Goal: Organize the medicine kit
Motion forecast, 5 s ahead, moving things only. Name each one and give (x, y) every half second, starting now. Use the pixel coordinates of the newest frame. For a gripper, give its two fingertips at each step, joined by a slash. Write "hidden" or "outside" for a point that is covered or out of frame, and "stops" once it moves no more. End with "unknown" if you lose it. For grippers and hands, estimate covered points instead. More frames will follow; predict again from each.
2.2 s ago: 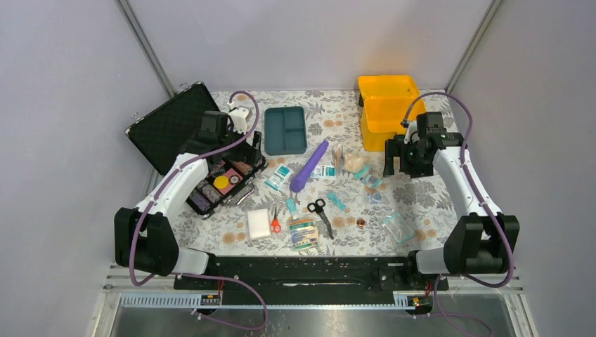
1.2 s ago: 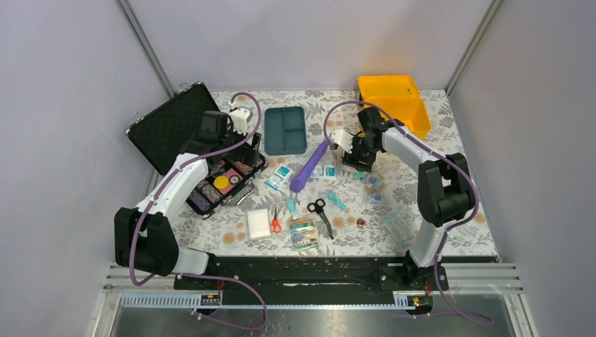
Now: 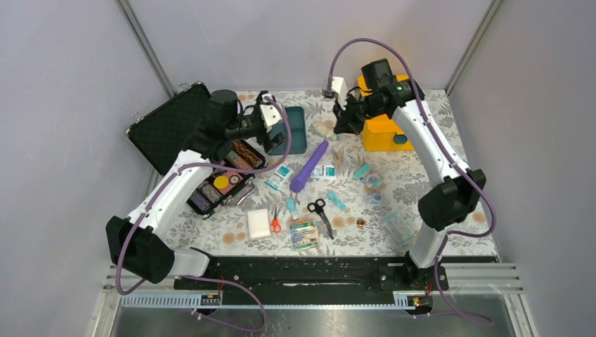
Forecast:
bag of beige gloves: (326, 129) (312, 135) (312, 138) (309, 138) (305, 137) (331, 128) (398, 107) (404, 105) (400, 115) (400, 122) (403, 128)
robot's left gripper: (283, 110)/(292, 136) (302, 125)/(304, 138) (300, 135)/(300, 135) (298, 135)/(298, 136) (295, 130)/(295, 130) (288, 118)/(296, 131) (274, 111)/(289, 123) (272, 109)/(287, 118) (265, 104)/(281, 113) stops
robot's right gripper: (334, 132)/(334, 132) (319, 135)/(319, 135) (321, 136)/(321, 136) (321, 152)/(327, 131) (314, 145)/(318, 134) (320, 132)/(320, 132) (408, 110)/(408, 110) (408, 108)/(408, 108) (403, 119)/(403, 119) (404, 127)/(405, 127) (406, 128)/(415, 134)

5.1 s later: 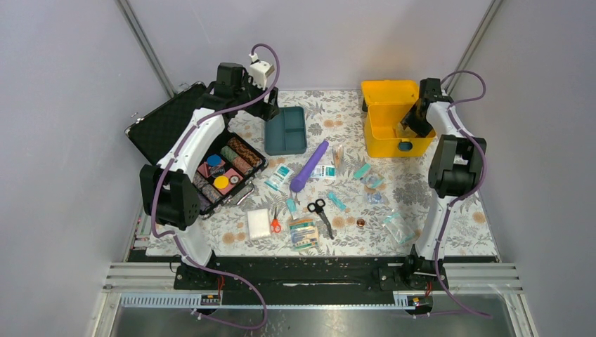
clear zip bag: (398, 227) (398, 227) (398, 227) (398, 227) (398, 227) (398, 227) (398, 227) (398, 227) (393, 214) (389, 160) (400, 115)
robot's left gripper: (263, 102)/(279, 111) (263, 105)/(278, 113) (262, 103)/(278, 112) (259, 103)/(275, 111) (259, 105)/(275, 113) (251, 121)/(268, 129) (250, 142)/(272, 146) (249, 144)/(271, 147) (249, 144)/(271, 147) (250, 143)/(273, 146) (248, 138)/(270, 142)
robot's right gripper: (406, 128)/(417, 136) (411, 115)/(423, 122) (391, 128)/(392, 129) (400, 133)/(400, 133) (405, 132)/(406, 132) (390, 111)/(408, 112) (374, 193)/(389, 183) (392, 226)/(402, 216) (401, 224)/(403, 222) (395, 151)/(395, 151) (412, 108)/(412, 108)

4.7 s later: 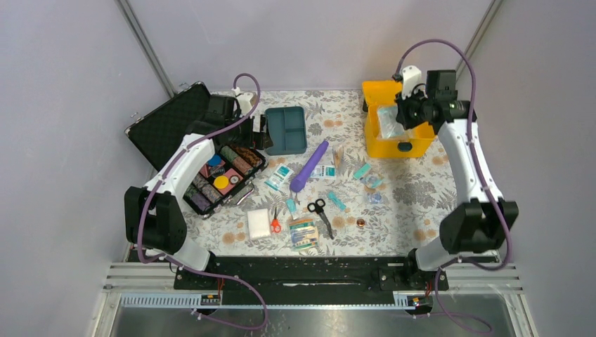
clear zip bag: (389, 122) (410, 109) (411, 123) (411, 130) (409, 132) (409, 132) hidden hidden hidden hidden (409, 132)
white gauze pad: (259, 223) (259, 223) (259, 223) (259, 223) (259, 223) (259, 223) (259, 223) (259, 224) (258, 225) (272, 173) (289, 141)
robot's left gripper: (250, 141)/(272, 144) (246, 138)/(269, 144) (243, 138)/(266, 145) (243, 138)/(266, 145) (241, 135)/(264, 143) (242, 152)/(263, 159) (233, 199)/(253, 201) (240, 211)/(253, 209) (252, 217)/(252, 217) (263, 169)/(263, 169) (283, 129)/(283, 129)
robot's right gripper: (398, 119)/(398, 119) (416, 106)/(416, 106) (416, 121)/(416, 121) (416, 130)/(419, 129) (408, 120)/(420, 117) (371, 113)/(393, 104) (346, 157)/(363, 148) (345, 152)/(362, 144) (343, 153)/(360, 145) (340, 147)/(357, 139) (309, 134)/(322, 128)

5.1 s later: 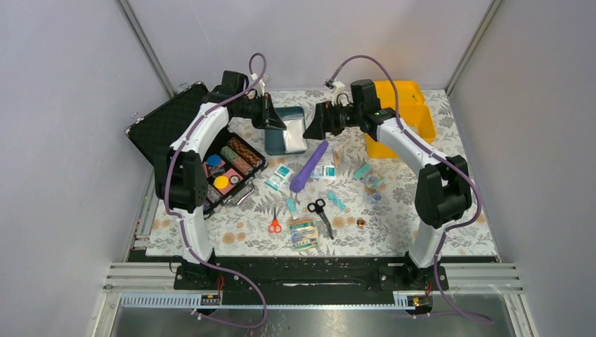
white gauze pad: (294, 136) (311, 126) (354, 112) (401, 116) (412, 127) (418, 129) stops
pack of wooden cotton swabs: (337, 158) (337, 158) (337, 158) (337, 158) (337, 158) (337, 158) (337, 158) (337, 158) (337, 158) (337, 158) (349, 151)
robot's left gripper: (286, 128)/(286, 127) (290, 124)/(291, 123) (277, 127)/(286, 125) (274, 129)/(283, 128) (272, 134)/(282, 133) (272, 135)/(283, 135) (271, 137)/(282, 137) (264, 145)/(279, 145) (269, 154)/(284, 157) stops
robot's right gripper: (303, 136)/(316, 130) (303, 133)/(304, 132) (369, 108)/(372, 108) (399, 123)/(402, 122) (410, 130)/(412, 130) (411, 133)/(423, 130) (415, 126)/(430, 121) (402, 118)/(420, 115) (359, 167)/(373, 162) (341, 164)/(356, 158) (340, 162)/(344, 161)

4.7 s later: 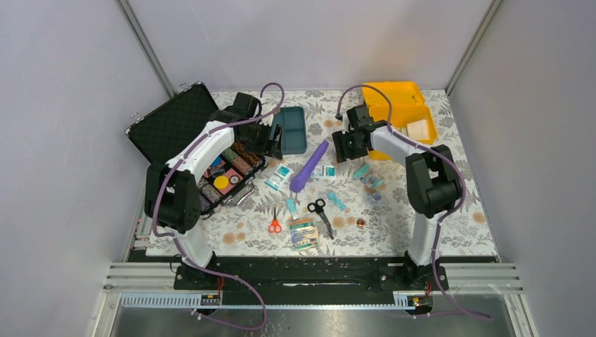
pack of wooden cotton swabs: (337, 158) (359, 145) (382, 132) (393, 128) hidden hidden hidden hidden hidden (396, 133) (396, 133)
clear packet with teal header: (368, 175) (368, 175) (368, 175) (368, 175) (368, 175) (368, 175) (368, 175) (370, 173) (369, 136) (385, 116) (384, 127)
robot's right gripper: (338, 161)/(350, 158) (341, 159)/(341, 159) (391, 105)/(391, 105) (396, 135)/(396, 134) (393, 132)/(401, 130) (366, 172)/(374, 160) (372, 191)/(378, 176) (376, 180)/(376, 180) (370, 137)/(370, 137) (389, 115)/(389, 115) (393, 132)/(395, 130)

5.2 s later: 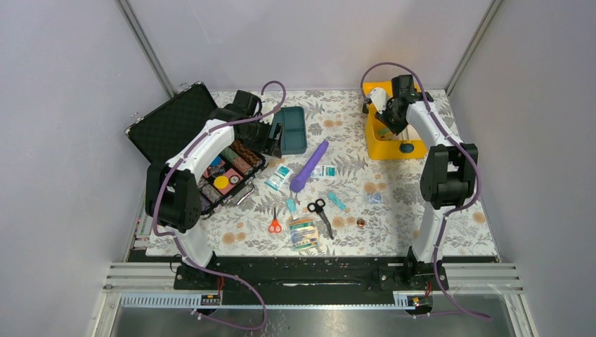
small blue sachet: (374, 197) (374, 197) hidden hidden hidden (374, 191) (374, 191) (374, 191) (374, 191) (370, 184) (362, 168)
robot's left gripper: (264, 151)/(281, 156) (264, 152)/(281, 156) (265, 152)/(281, 156) (265, 152)/(281, 156) (265, 152)/(281, 157) (265, 152)/(281, 157) (266, 138)/(281, 142) stops
robot's right gripper: (393, 132)/(396, 128) (376, 151)/(384, 137) (375, 205)/(375, 182) (373, 205)/(371, 186) (373, 201)/(372, 186) (361, 182)/(363, 173) (336, 144)/(344, 134) (365, 188)/(369, 175) (370, 191)/(373, 179) (369, 191)/(371, 184) (362, 173)/(362, 173)

